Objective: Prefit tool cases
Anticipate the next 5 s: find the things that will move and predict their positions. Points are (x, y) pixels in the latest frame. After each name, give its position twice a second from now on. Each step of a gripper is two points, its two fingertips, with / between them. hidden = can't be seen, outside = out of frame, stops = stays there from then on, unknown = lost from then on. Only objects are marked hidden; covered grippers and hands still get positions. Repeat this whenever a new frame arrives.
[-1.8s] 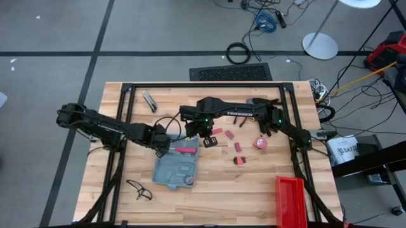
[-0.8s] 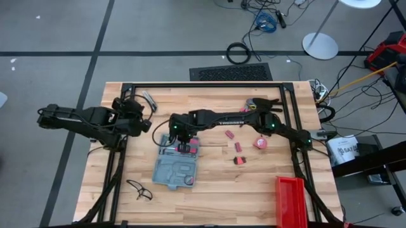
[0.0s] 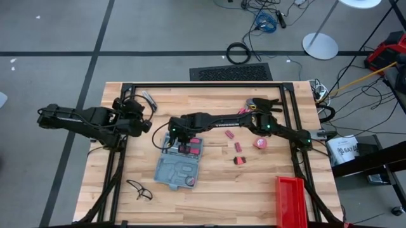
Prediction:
robot's left gripper: (144, 107)/(145, 107) (145, 108)/(145, 108) (145, 108)/(145, 108) (145, 108)/(145, 108) (145, 108)/(146, 109) (145, 109)/(146, 109) (145, 111)/(146, 112) (146, 112)/(146, 113) (149, 117)/(149, 117) (151, 116)/(152, 116) (153, 116)/(153, 116)
robot's right gripper: (180, 139)/(180, 138) (180, 140)/(181, 137) (181, 138)/(181, 137) (181, 137)/(181, 137) (176, 136)/(176, 136) (181, 132)/(181, 132) (187, 138)/(187, 138) (202, 126)/(202, 126) (237, 126)/(237, 126) (228, 136)/(231, 132) (225, 139)/(227, 134)

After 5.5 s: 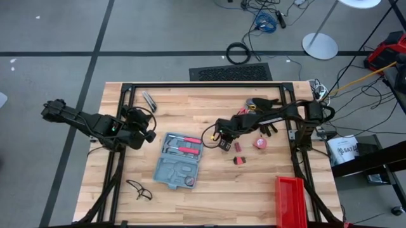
robot's right gripper: (224, 137)/(225, 135) (213, 135)/(214, 133) (198, 144)/(198, 141) (195, 146)/(196, 143) (196, 144)/(196, 141) (195, 145)/(195, 141) (193, 143)/(193, 143) (193, 143)/(193, 143) (193, 144)/(193, 144) (194, 148)/(194, 148) (192, 143)/(192, 143)

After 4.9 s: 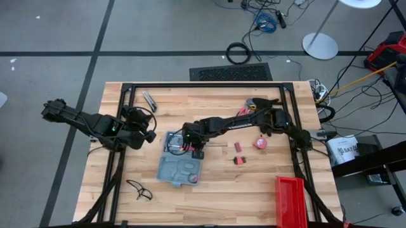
small tape roll with pink label: (193, 178) (193, 178) (193, 178) (193, 178) (193, 179) (194, 178) (195, 177) (196, 175) (197, 174) stops

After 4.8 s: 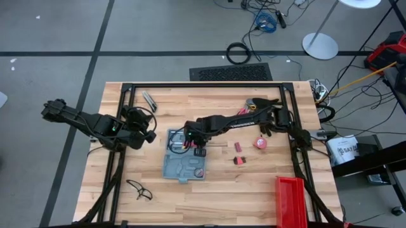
robot's left gripper: (153, 116)/(153, 116) (153, 116)/(153, 117) (154, 117)/(154, 118) (154, 117)/(154, 118) (154, 117)/(154, 118) (154, 117)/(154, 118) (154, 118)/(154, 118) (154, 118)/(154, 118) (172, 133)/(172, 133) (187, 143)/(187, 143) (192, 144)/(192, 144)
robot's right gripper: (195, 142)/(195, 142) (194, 140)/(194, 140) (194, 139)/(194, 139) (197, 138)/(197, 138) (199, 141)/(199, 141) (197, 140)/(197, 140) (199, 142)/(199, 142) (200, 146)/(200, 146) (198, 140)/(198, 140) (215, 135)/(215, 135) (201, 140)/(201, 140)

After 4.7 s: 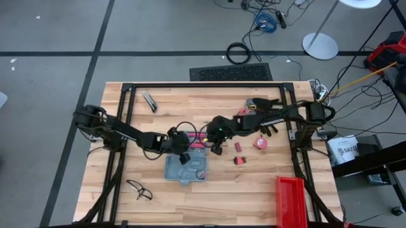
robot's right gripper: (206, 140)/(206, 140) (201, 140)/(201, 140) (204, 142)/(204, 142) (205, 144)/(205, 144) (199, 141)/(199, 141) (197, 141)/(197, 141) (197, 140)/(197, 140) (200, 138)/(200, 138) (204, 139)/(204, 139) (204, 142)/(204, 142) (205, 145)/(205, 145)

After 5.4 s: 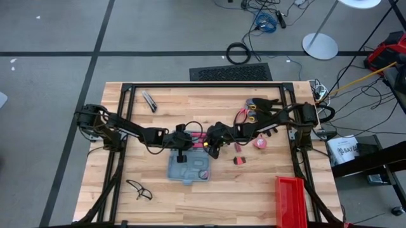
robot's left gripper: (192, 147)/(192, 147) (192, 147)/(192, 147) (191, 146)/(191, 146) (193, 139)/(193, 139) (191, 136)/(191, 136) (191, 136)/(191, 136) (191, 136)/(191, 136) (189, 139)/(189, 139) (166, 129)/(166, 129) (162, 129)/(162, 129) (157, 141)/(157, 141)
robot's right gripper: (206, 142)/(206, 142) (207, 141)/(207, 141) (206, 138)/(206, 138) (233, 140)/(234, 139) (236, 149)/(240, 144) (236, 151)/(239, 146) (233, 148)/(234, 146) (218, 136)/(218, 134) (198, 134)/(198, 132) (188, 136)/(187, 134) (193, 140)/(193, 138)

